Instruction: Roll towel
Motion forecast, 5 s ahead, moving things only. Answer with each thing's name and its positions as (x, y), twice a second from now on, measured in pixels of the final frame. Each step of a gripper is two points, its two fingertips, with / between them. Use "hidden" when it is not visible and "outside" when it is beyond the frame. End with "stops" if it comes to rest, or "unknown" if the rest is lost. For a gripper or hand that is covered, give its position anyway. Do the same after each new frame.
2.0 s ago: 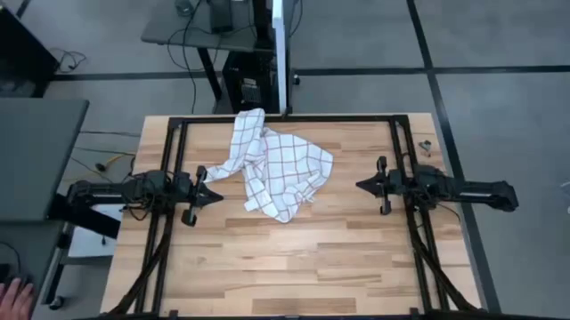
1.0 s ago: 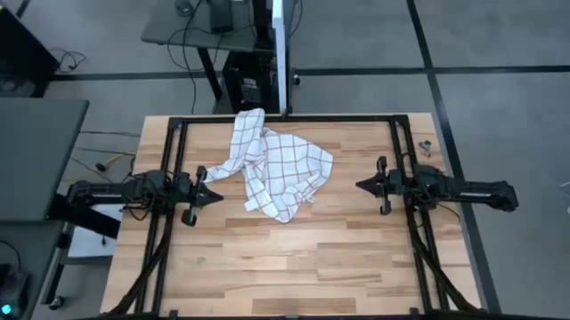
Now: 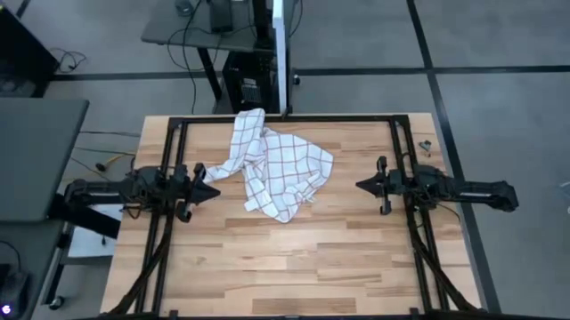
white checkered towel: (278, 167) (278, 167) (278, 167) (278, 167) (278, 167) (277, 167) (275, 170) (274, 172) (273, 174) (273, 180) (273, 185)
robot's left gripper: (220, 193)/(220, 193) (247, 176)/(247, 176) (237, 152)/(243, 158) (227, 163)/(233, 168) (234, 164)/(239, 170) (235, 162)/(235, 163) (230, 162)/(230, 162) (227, 169)/(227, 169) (225, 172)/(225, 172) (230, 186)/(230, 186) (246, 219)/(246, 219)
robot's right gripper: (356, 184)/(356, 184) (356, 184)/(356, 184) (356, 184)/(356, 184) (356, 184)/(356, 184) (356, 184)/(356, 184) (356, 184)/(356, 184) (356, 184)/(356, 184) (356, 177)/(356, 177) (363, 178)/(363, 178) (329, 209)/(329, 209) (302, 216)/(302, 216)

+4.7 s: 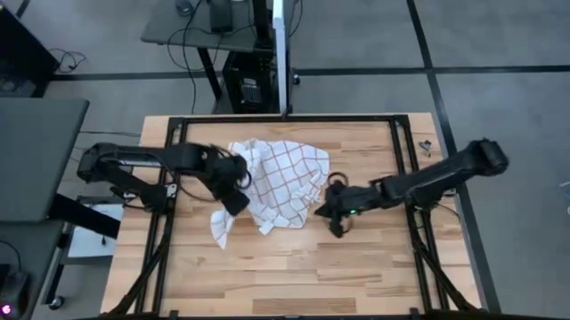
white checkered towel: (273, 183) (273, 187) (273, 189) (273, 189) (274, 188) (276, 187) (278, 186) (285, 184) (292, 182) (292, 183) (288, 189)
robot's left gripper: (238, 202)/(238, 202) (245, 225)/(245, 225) (242, 197)/(246, 202) (243, 182)/(247, 186) (232, 218)/(235, 221) (249, 192)/(253, 196) (252, 196)/(255, 199) (231, 219)/(234, 223) (242, 198)/(247, 201) (257, 181)/(260, 184) (239, 201)/(242, 204)
robot's right gripper: (314, 213)/(314, 213) (299, 210)/(299, 210) (299, 203)/(299, 203) (302, 203)/(302, 203) (316, 188)/(316, 188) (312, 186)/(312, 186) (302, 189)/(302, 189) (319, 180)/(319, 180) (320, 173)/(320, 173) (314, 178)/(314, 178) (325, 181)/(325, 181)

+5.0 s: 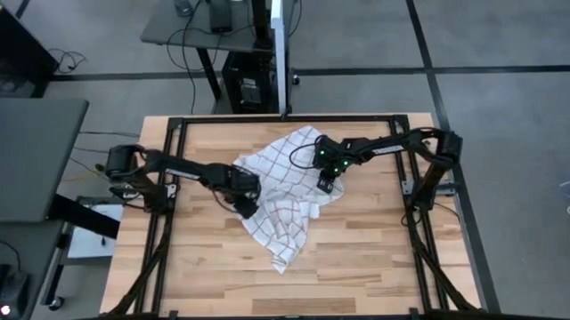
white checkered towel: (288, 189) (288, 191) (288, 191) (288, 191) (291, 196) (291, 199) (284, 212) (284, 212) (289, 213) (293, 213) (299, 221)
robot's left gripper: (239, 201)/(242, 204) (229, 226)/(233, 229) (264, 184)/(268, 188) (256, 180)/(262, 188) (261, 194)/(262, 195) (249, 219)/(249, 219) (218, 252)/(218, 252) (242, 208)/(244, 212) (264, 186)/(267, 191) (255, 175)/(259, 179) (257, 157)/(261, 161)
robot's right gripper: (325, 181)/(325, 181) (329, 175)/(329, 175) (325, 174)/(325, 174) (323, 178)/(323, 178) (322, 178)/(322, 178) (325, 174)/(325, 174) (326, 175)/(326, 175) (317, 175)/(318, 172) (310, 221)/(313, 217) (334, 254)/(337, 250) (342, 250)/(345, 245)

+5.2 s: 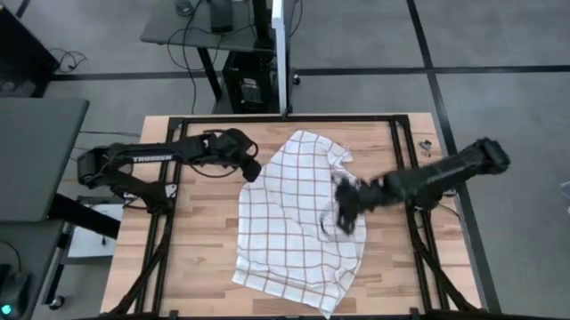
white checkered towel: (302, 224) (302, 224) (302, 224) (302, 225) (303, 232) (305, 236) (305, 236) (305, 236) (305, 236) (304, 236) (302, 231)
robot's left gripper: (254, 158)/(257, 161) (261, 155)/(265, 158) (274, 161)/(279, 166) (291, 164)/(291, 164) (311, 199)/(311, 199) (303, 193)/(305, 201) (286, 157)/(289, 163) (291, 176)/(293, 183) (307, 180)/(307, 188) (307, 182)/(307, 183) (283, 137)/(283, 137)
robot's right gripper: (336, 214)/(338, 209) (321, 173)/(324, 169) (317, 184)/(320, 181) (320, 190)/(323, 186) (337, 176)/(340, 172) (339, 175)/(342, 171) (338, 173)/(341, 169) (338, 177)/(342, 174) (338, 177)/(342, 174) (337, 180)/(340, 176) (331, 189)/(334, 185)

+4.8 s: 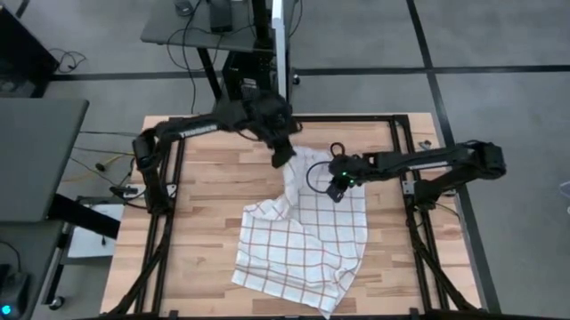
white checkered towel: (304, 235) (299, 224) (298, 222) (298, 221) (299, 218) (301, 214) (301, 213) (301, 213) (301, 215) stops
robot's left gripper: (296, 154)/(296, 154) (266, 121)/(266, 121) (254, 115)/(256, 122) (271, 158)/(273, 164) (258, 182)/(261, 187) (254, 174)/(258, 179) (257, 171)/(260, 175) (263, 195)/(267, 200) (249, 206)/(253, 211) (248, 203)/(251, 209) (252, 201)/(254, 206)
robot's right gripper: (330, 182)/(333, 178) (335, 195)/(339, 192) (336, 201)/(340, 198) (331, 177)/(334, 174) (331, 169)/(334, 167) (347, 145)/(351, 144) (343, 204)/(345, 201) (360, 256)/(362, 251) (354, 269)/(356, 265) (377, 280)/(379, 276) (365, 275)/(366, 270)

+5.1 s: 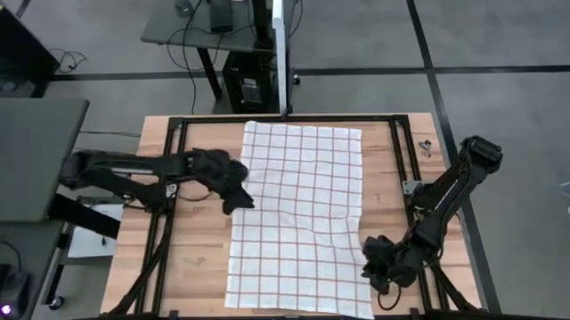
robot's left gripper: (254, 201)/(255, 206) (259, 178)/(256, 187) (241, 233)/(239, 247) (236, 253)/(234, 266) (245, 274)/(242, 287) (254, 301)/(252, 314) (256, 301)/(256, 313) (258, 294)/(258, 305) (256, 295)/(256, 304) (258, 297)/(258, 299) (261, 300)/(261, 300)
robot's right gripper: (362, 275)/(363, 270) (339, 264)/(339, 257) (347, 307)/(343, 291) outside/(341, 311) (337, 314)/(339, 299) (341, 310)/(342, 296) (349, 312)/(350, 298) (349, 313)/(351, 299) (349, 312)/(351, 298) (349, 314)/(351, 300) outside/(340, 306)

